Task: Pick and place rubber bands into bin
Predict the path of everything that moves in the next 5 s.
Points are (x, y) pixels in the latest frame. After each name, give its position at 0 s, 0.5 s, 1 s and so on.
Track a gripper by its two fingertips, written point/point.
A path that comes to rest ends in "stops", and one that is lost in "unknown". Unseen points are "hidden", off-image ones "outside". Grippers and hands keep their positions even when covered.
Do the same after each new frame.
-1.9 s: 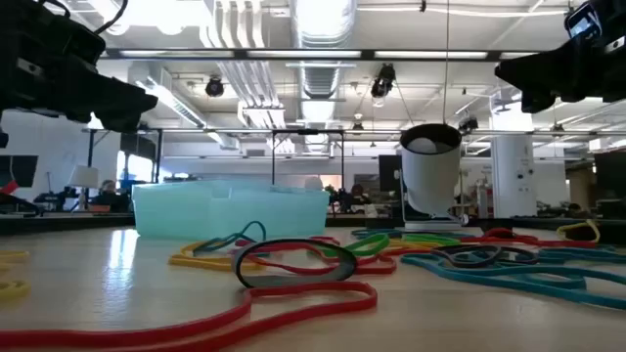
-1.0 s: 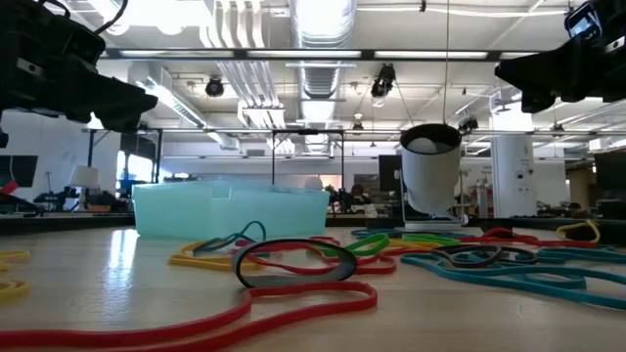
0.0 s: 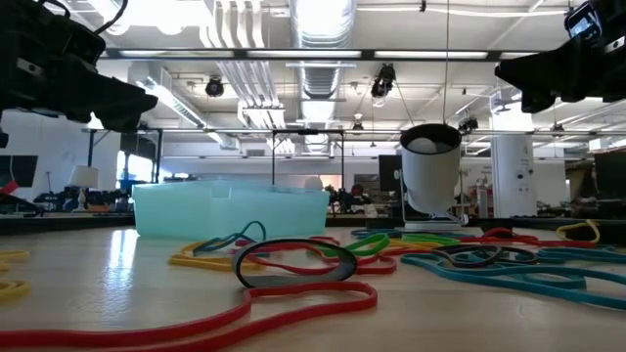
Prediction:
robot's left gripper: (155, 114)/(144, 109) (155, 114)/(144, 109) (155, 114)/(144, 109) (155, 114)/(144, 109) (155, 114)/(144, 109) (160, 77)/(150, 68) (164, 58)/(154, 49) (166, 108)/(156, 99) (176, 49)/(166, 37) (191, 8)/outside (243, 31)/(236, 22)
robot's right gripper: (497, 71)/(493, 74) (497, 71)/(493, 74) (497, 71)/(493, 74) (497, 71)/(493, 74) (497, 69)/(493, 72) (498, 68)/(494, 73) (493, 74)/(490, 78) (524, 84)/(517, 88) (501, 22)/(492, 27) (486, 61)/(479, 66) (516, 94)/(511, 97)

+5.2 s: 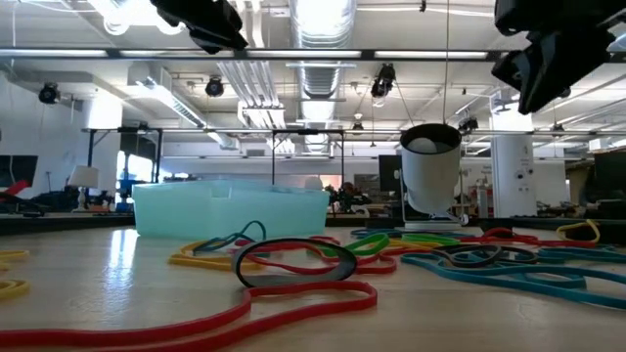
thin teal rubber band: (231, 239) (231, 239) (231, 239) (231, 239) (231, 239) (237, 235) (266, 197) (281, 149) (265, 145) (237, 169) hidden
thin red rubber band: (298, 257) (298, 257) (298, 257) (298, 257) (298, 257) (299, 257) (329, 258) (347, 260) stops
robot's left gripper: (244, 48)/(235, 39) (249, 119)/(239, 118) (270, 162)/(266, 163) (265, 204)/(261, 209) (255, 223)/(251, 228) (254, 226)/(254, 226) (295, 140)/(295, 140) (291, 78)/(291, 78) (261, 95)/(261, 95) (238, 135)/(238, 135) (236, 138)/(237, 141)
robot's right gripper: (530, 111)/(524, 113) (529, 78)/(522, 81) (524, 67)/(517, 70) (524, 67)/(517, 70) (522, 64)/(515, 68) (524, 70)/(517, 73) (525, 76)/(518, 78) (522, 79)/(515, 82) (522, 81)/(515, 83) (520, 80)/(513, 82) (499, 64)/(493, 67)

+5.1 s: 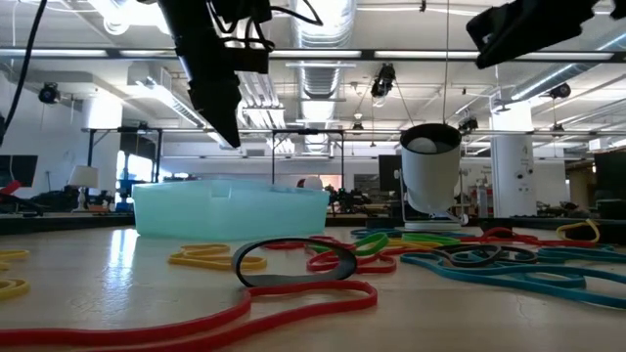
wide black rubber band: (383, 223) (383, 223) (383, 223) (383, 223) (384, 223) (386, 223) (383, 212) (374, 180) (357, 141) (308, 142) (284, 193)
robot's left gripper: (236, 137)/(237, 141) (236, 139)/(237, 142) (231, 138)/(231, 141) (227, 128)/(227, 131) (229, 118)/(229, 120) (229, 117)/(230, 120) (231, 114)/(232, 116) (231, 114)/(232, 116) (231, 114)/(232, 117) (227, 103)/(229, 106) (201, 80)/(204, 80)
robot's right gripper: (483, 68)/(477, 70) (399, 136)/(398, 136) (368, 188)/(367, 188) (373, 217)/(375, 215) (381, 225)/(382, 223) (386, 229)/(387, 228) (386, 225)/(386, 225) (376, 176)/(376, 176) (362, 150)/(362, 150) (299, 134)/(299, 134) (274, 177)/(275, 178)

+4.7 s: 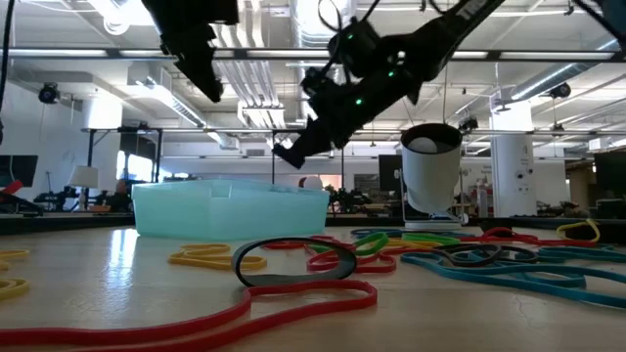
wide black rubber band: (289, 156) (281, 217) stops
wide black rubber band: (496, 226) (496, 226) (496, 226) (496, 226) (496, 226) (496, 226) (496, 226) (496, 226) (497, 226) (487, 225) (474, 216)
robot's left gripper: (213, 94)/(215, 96) (201, 79)/(203, 79) (207, 95)/(207, 95) (220, 93)/(219, 92) stops
robot's right gripper: (283, 161)/(283, 161) (279, 170)/(281, 171) (406, 114)/(394, 125) (492, 148)/(485, 150) (487, 191)/(487, 188) (490, 206)/(491, 203) (496, 219)/(498, 216) (501, 226)/(504, 223) (501, 239)/(503, 237) (480, 223)/(480, 222) (483, 220)/(483, 220)

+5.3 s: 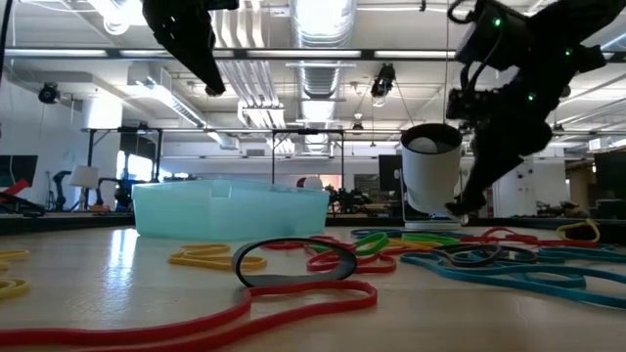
wide black rubber band: (465, 205) (364, 102) (329, 154) (294, 206) (285, 218) (282, 221) (280, 224) (280, 224) (280, 224) hidden hidden
robot's left gripper: (223, 90)/(222, 89) (225, 82)/(226, 84) (226, 64)/(227, 66) (219, 54)/(219, 55) (223, 64)/(222, 63) (234, 91)/(227, 86) (274, 130)/(264, 122) (284, 200)/(268, 192) (292, 202)/(275, 189) (287, 241)/(268, 229) (291, 243)/(273, 231)
robot's right gripper: (463, 196)/(463, 196) (363, 98)/(363, 98) (276, 141)/(276, 141) (267, 158)/(270, 160) (329, 106)/(326, 113) (495, 41)/(471, 60) (562, 41)/(527, 63) (570, 33)/(532, 57) (569, 35)/(532, 57) (566, 37)/(534, 56) (564, 39)/(535, 56)

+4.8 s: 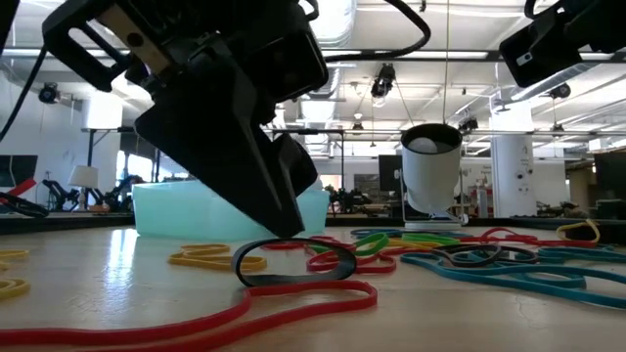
wide black rubber band: (294, 264) (293, 265) (292, 264) (298, 267) (317, 203) (297, 141) (256, 160) (242, 213) (242, 223) stops
robot's left gripper: (293, 239)/(274, 227) (290, 240)/(272, 226) (283, 250)/(266, 237) (284, 295)/(265, 280) (311, 199)/(310, 198) (288, 127)/(288, 127) (251, 167)/(251, 167) (240, 177)/(240, 181) (238, 151)/(238, 152) (238, 138)/(238, 138) (235, 141)/(235, 142)
robot's right gripper: (565, 38)/(535, 55) (564, 40)/(536, 56) (564, 46)/(538, 60) (564, 49)/(539, 63) (566, 66)/(541, 78) (559, 67)/(538, 78) (557, 71)/(537, 80) (536, 128)/(520, 135) (571, 188)/(561, 190) (572, 234)/(555, 227) (561, 241)/(554, 237)

